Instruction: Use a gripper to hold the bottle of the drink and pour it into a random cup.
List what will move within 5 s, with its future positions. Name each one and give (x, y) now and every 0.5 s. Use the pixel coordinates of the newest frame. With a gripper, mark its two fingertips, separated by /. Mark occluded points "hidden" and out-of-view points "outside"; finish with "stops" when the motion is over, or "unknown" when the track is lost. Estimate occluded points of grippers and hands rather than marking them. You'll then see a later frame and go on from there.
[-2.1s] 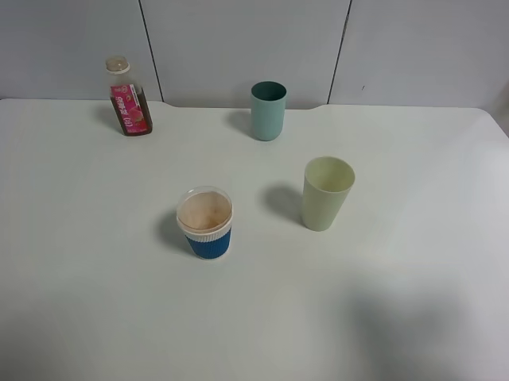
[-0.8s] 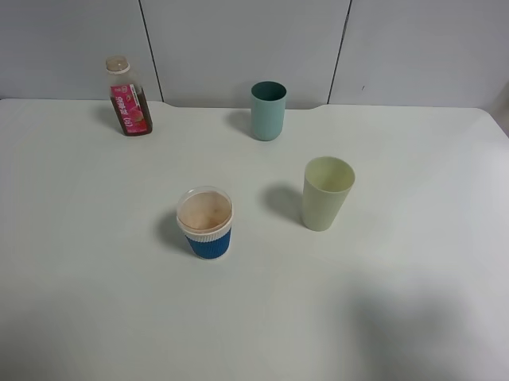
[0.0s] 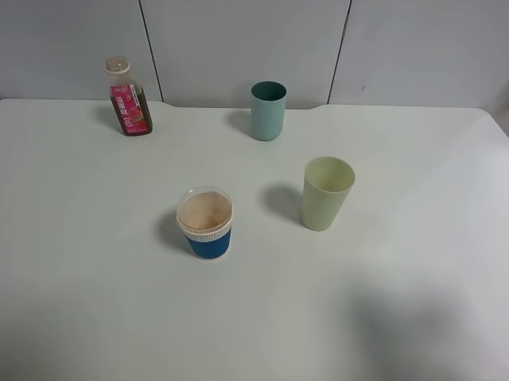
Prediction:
black robot gripper: outside outside outside outside outside outside (72, 129)/(55, 105) (72, 134)/(55, 111) (76, 131)/(58, 110) (85, 121)/(62, 100) (108, 112)/(73, 85)

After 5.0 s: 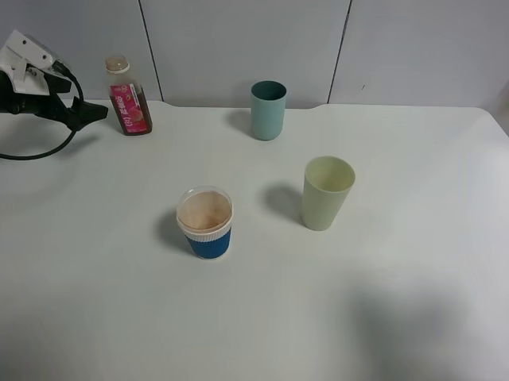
drink bottle with pink label: (129, 98) (129, 98) (129, 98) (129, 98) (130, 98) (132, 101) (133, 102) (140, 93) (147, 76) (143, 74) (167, 79)
black robot gripper: (107, 111)/(72, 85) (116, 116)/(85, 90) (127, 123)/(103, 95) (137, 125)/(115, 95) (157, 121)/(134, 93) (150, 114)/(137, 97) (150, 112)/(139, 98) (157, 102)/(144, 89) (164, 85)/(150, 74) (161, 85)/(143, 73) (184, 92)/(162, 77)

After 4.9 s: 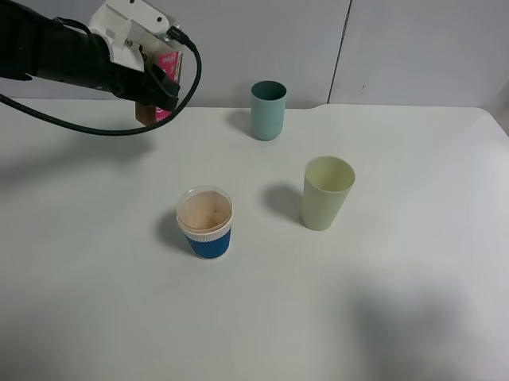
drink bottle with pink label: (161, 77) (196, 87) (218, 98) (231, 115) (246, 130) (258, 140) (263, 146) (270, 141) (275, 134) (280, 126) (281, 121)
black robot gripper: (178, 90)/(157, 75) (211, 101)/(188, 84) (231, 111)/(209, 91) (242, 128)/(225, 103) (255, 144)/(242, 116) (264, 155)/(256, 125) (267, 160)/(262, 129) (272, 156)/(270, 124) (275, 149)/(275, 117) (278, 142)/(281, 109) (278, 138)/(283, 104)

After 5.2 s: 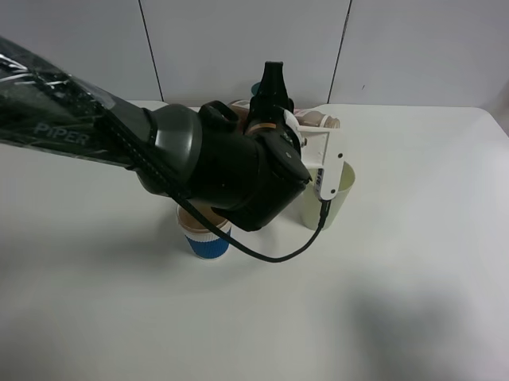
drink bottle with pink label: (281, 120) (278, 114) (276, 111) (274, 109) (272, 107) (272, 107) (271, 106) (271, 105) (272, 102) (273, 99) (273, 95)
black robot gripper: (278, 137)/(282, 103) (275, 131)/(281, 97) (273, 128)/(279, 94) (271, 125)/(278, 92) (269, 124)/(277, 90) (269, 123)/(277, 90) (268, 122)/(277, 89) (267, 121)/(277, 88) (268, 119)/(278, 85) (268, 116)/(279, 83) (268, 112)/(279, 78)

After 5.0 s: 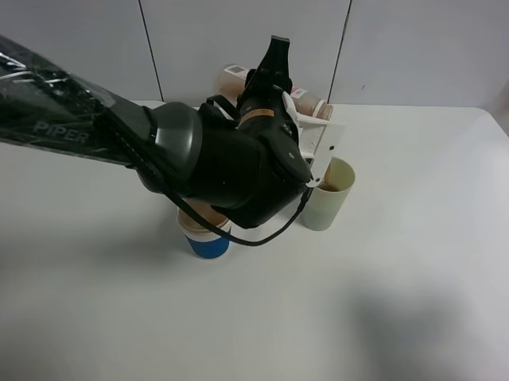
drink bottle with pink label: (273, 94) (274, 92) (274, 90) (277, 90) (285, 89) (290, 85) (293, 80) (297, 76) (301, 75) (298, 91) (308, 79)
black robot gripper: (268, 111)/(279, 78) (270, 109)/(281, 75) (269, 107)/(281, 73) (272, 107)/(284, 74) (279, 106)/(292, 71) (283, 103)/(298, 68) (285, 97)/(302, 62) (289, 93)/(306, 58) (293, 93)/(309, 58) (295, 110)/(300, 71) (314, 100)/(298, 67)

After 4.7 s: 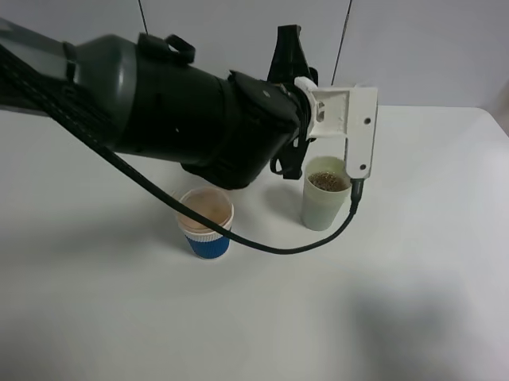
drink bottle with pink label: (306, 99) (310, 63) (233, 52) (184, 69) (162, 92) (146, 82) (130, 93) (133, 118) (142, 134) stops
black robot gripper: (306, 118)/(302, 80) (320, 85)/(295, 56) (252, 70)/(222, 52) (204, 82)/(180, 65) (186, 100)/(159, 87) (175, 88)/(142, 81) (156, 112)/(130, 96) (152, 131)/(133, 115) (161, 145)/(144, 129) (161, 145)/(144, 129) (172, 137)/(143, 115)

